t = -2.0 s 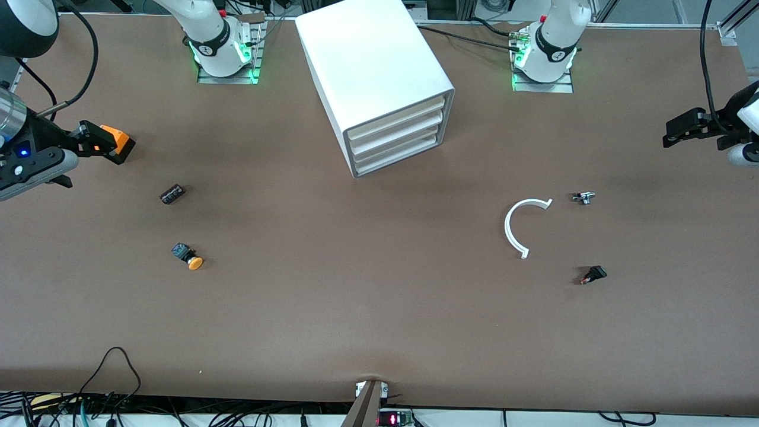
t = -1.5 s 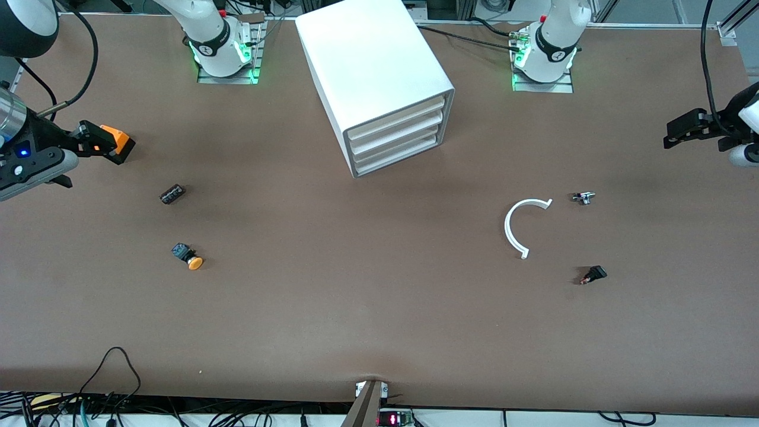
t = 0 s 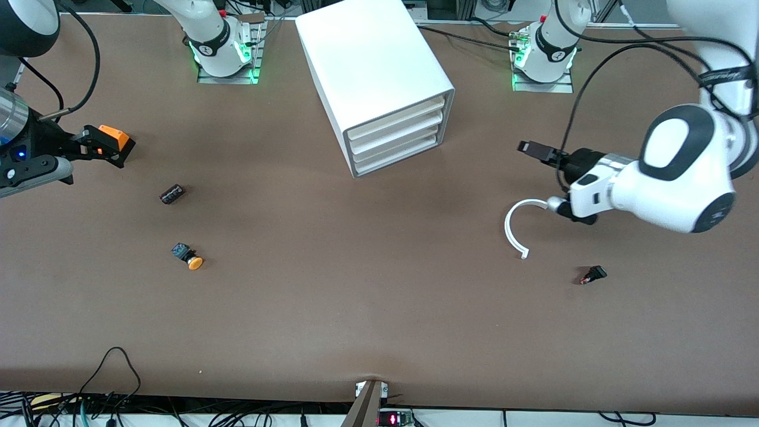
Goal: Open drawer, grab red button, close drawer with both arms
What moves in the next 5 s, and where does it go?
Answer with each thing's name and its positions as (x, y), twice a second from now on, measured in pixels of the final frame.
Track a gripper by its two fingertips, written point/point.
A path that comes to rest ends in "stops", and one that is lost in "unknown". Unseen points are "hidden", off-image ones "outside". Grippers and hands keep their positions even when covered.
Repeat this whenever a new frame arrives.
red push button: hidden hidden hidden hidden hidden hidden hidden (387, 125) (392, 137) (400, 154) (408, 166)
white drawer: (383, 94) (383, 94) (383, 94) (383, 94) (383, 94) (383, 94) (383, 94) (387, 106) (393, 124) (401, 142) (406, 154)
robot's left gripper: (517, 145)/(541, 157) (464, 143)/(482, 158) (442, 145)/(450, 162) (423, 142)/(425, 157) (399, 128)/(401, 143) (395, 128)/(396, 137) (391, 129)/(392, 133) (394, 140)/(395, 143) (401, 158)/(401, 160) (410, 180)/(411, 181) (415, 196)/(416, 198)
robot's right gripper: (73, 179)/(120, 165) (72, 179)/(119, 165) (74, 179)/(120, 165) (74, 179)/(120, 165) (74, 179)/(120, 165) (74, 179)/(120, 165) (73, 179)/(120, 165) (72, 180)/(119, 166) (81, 195)/(127, 181) (94, 198)/(138, 183) (127, 195)/(169, 176)

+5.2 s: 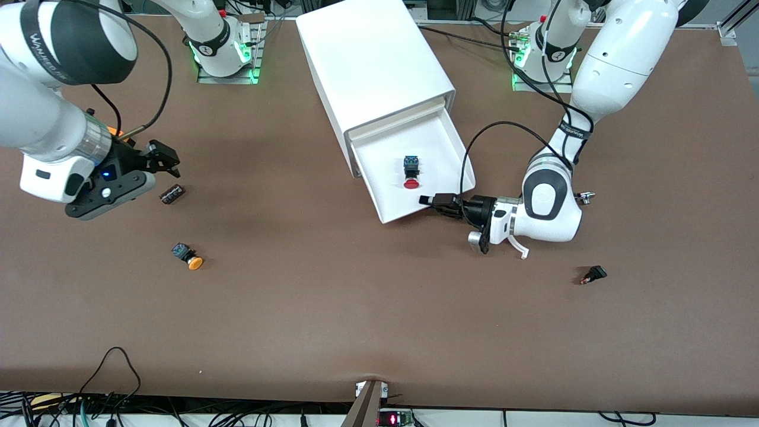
red push button: (410, 171) (412, 172) (412, 172) (412, 172) (412, 172) (412, 172) (412, 172) (411, 173) (407, 180) hidden (243, 224)
robot's left gripper: (419, 201)/(422, 205) (459, 196)/(480, 204) (527, 196)/(559, 209) (594, 195)/(632, 201) (617, 196)/(659, 198) (619, 197)/(662, 199) (619, 197)/(662, 199) (619, 197)/(662, 199) (619, 197)/(662, 199) (586, 197)/(628, 194) (493, 217)/(529, 210)
robot's right gripper: (134, 195)/(176, 175) (169, 194)/(208, 171) (261, 181)/(298, 159) (354, 175)/(392, 160) (390, 173)/(427, 166) (393, 174)/(428, 169) (396, 179)/(426, 174) (404, 179)/(418, 177) (393, 189)/(409, 186) (313, 211)/(331, 206) (234, 227)/(251, 219)

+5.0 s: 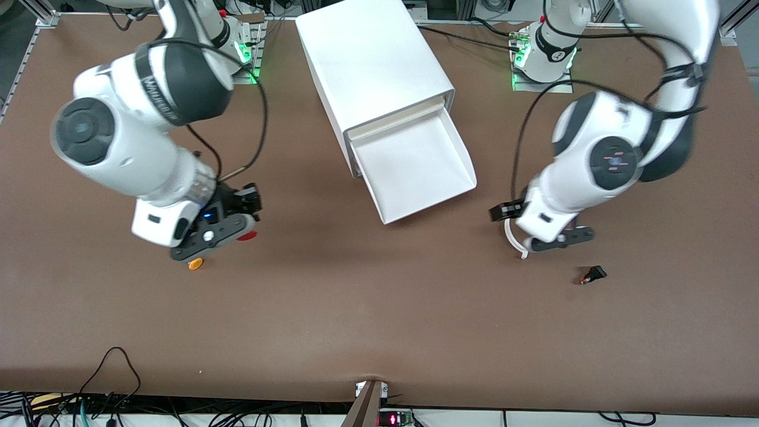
red push button: (244, 224) (225, 227) (210, 227) (213, 212) (215, 197) stops
white drawer: (409, 160) (409, 160) (407, 155) (396, 127) (385, 100) (383, 94) stops
robot's left gripper: (499, 216)/(535, 209) (450, 228)/(482, 218) (418, 208)/(447, 196) (393, 171)/(422, 158) (381, 150)/(410, 138) (416, 181)/(448, 171) (506, 210)/(544, 209) (623, 192)/(668, 196) (672, 185)/(722, 187) (661, 178)/(712, 182) (662, 147)/(714, 152)
robot's right gripper: (239, 226)/(256, 218) (192, 236)/(208, 226) (204, 229)/(218, 221) (210, 200)/(222, 194) (202, 197)/(219, 189) (181, 200)/(210, 187) (139, 189)/(174, 172) (82, 164)/(126, 142) (69, 149)/(115, 127) (72, 148)/(119, 131) (86, 144)/(132, 129)

